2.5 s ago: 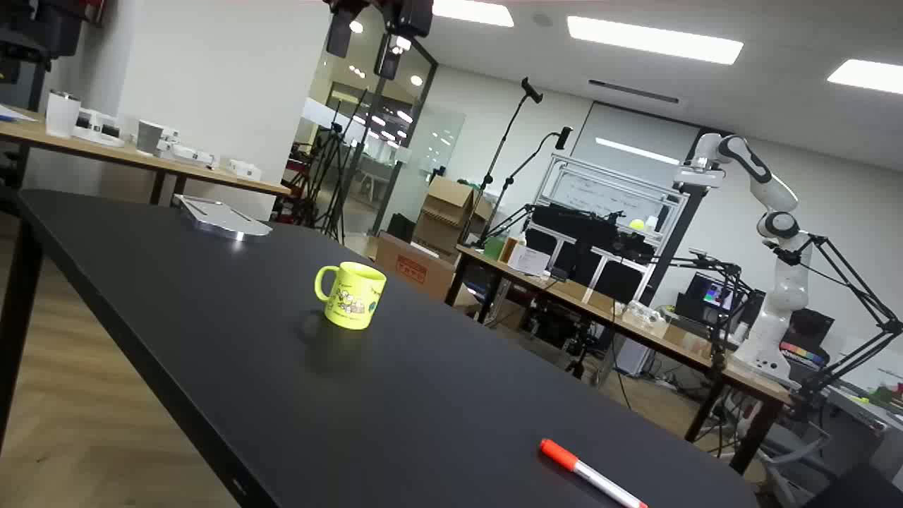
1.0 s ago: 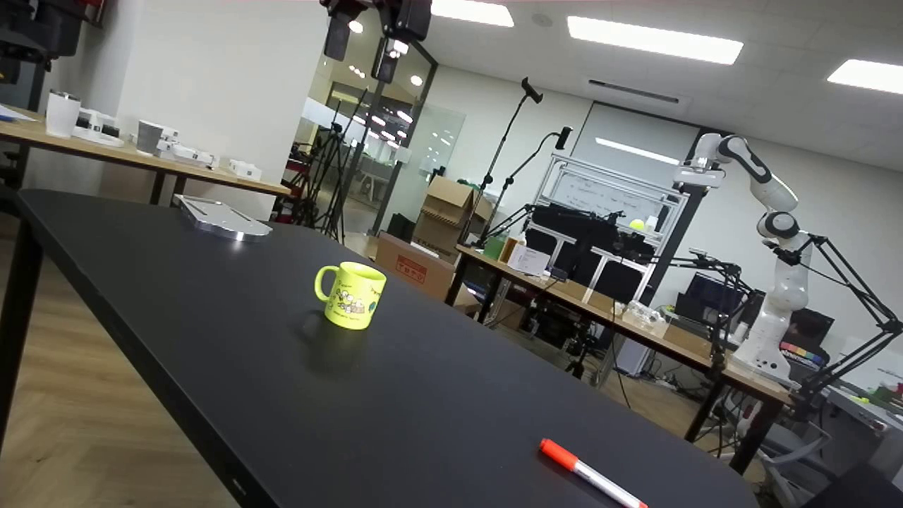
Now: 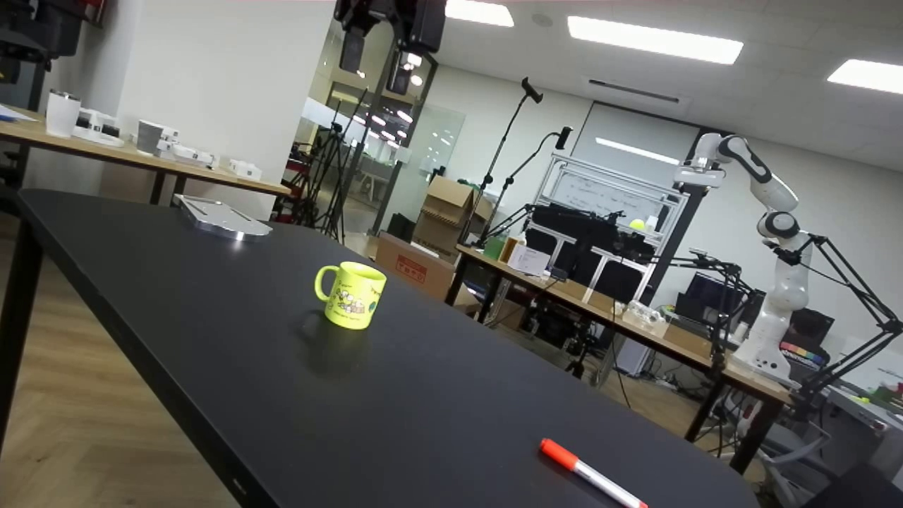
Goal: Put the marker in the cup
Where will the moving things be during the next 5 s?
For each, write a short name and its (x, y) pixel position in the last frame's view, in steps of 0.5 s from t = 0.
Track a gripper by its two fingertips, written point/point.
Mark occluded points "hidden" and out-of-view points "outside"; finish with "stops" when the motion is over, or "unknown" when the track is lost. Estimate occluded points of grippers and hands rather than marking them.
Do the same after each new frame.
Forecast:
gripper: (397, 90)/(353, 70) (465, 141)/(426, 124) (565, 195)/(531, 179) (639, 253)/(613, 231) (642, 261)/(621, 239) (646, 261)/(628, 240) (634, 288)/(633, 268) (639, 347)/(637, 324) (638, 407)/(632, 381) (626, 455)/(620, 425) (613, 474)/(606, 443)

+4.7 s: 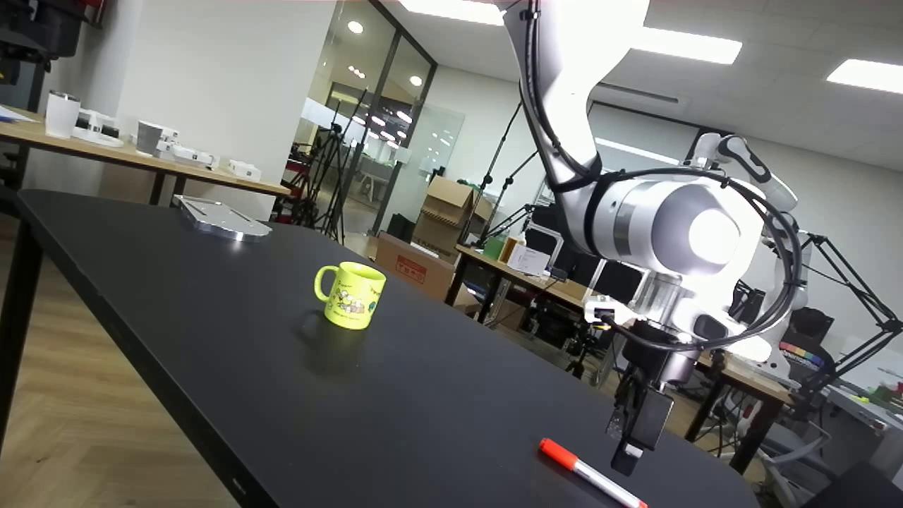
white marker with red cap: (594, 476) (594, 476) (594, 476) (594, 476) (594, 476) (595, 472) (570, 452) (521, 396) (488, 335) (457, 282) (422, 238)
gripper: (620, 470)/(614, 439) (611, 474)/(603, 443) (609, 473)/(600, 441) (606, 477)/(599, 444) (585, 492)/(584, 461) (581, 480)/(581, 465) (562, 464)/(563, 456) (507, 400)/(509, 394) (482, 336)/(483, 333) (445, 275)/(444, 276) (409, 228)/(407, 229)

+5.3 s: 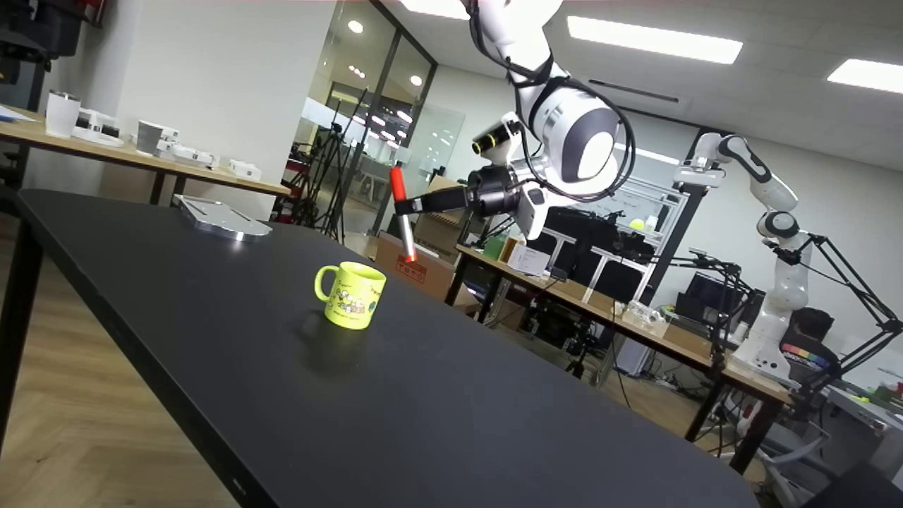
white marker with red cap: (404, 214) (397, 213) (397, 213) (397, 213) (382, 214) (367, 214) (354, 216) (355, 231) (356, 246) (357, 260) (356, 285)
gripper: (395, 212)/(393, 213) (386, 210)/(385, 209) (387, 210)/(386, 209) (387, 210)/(386, 210) (381, 207)/(380, 207) (360, 207)/(360, 205) (345, 215)/(345, 213) (348, 226)/(349, 223) (347, 241)/(348, 237) (347, 254)/(349, 250) (352, 253)/(357, 244)

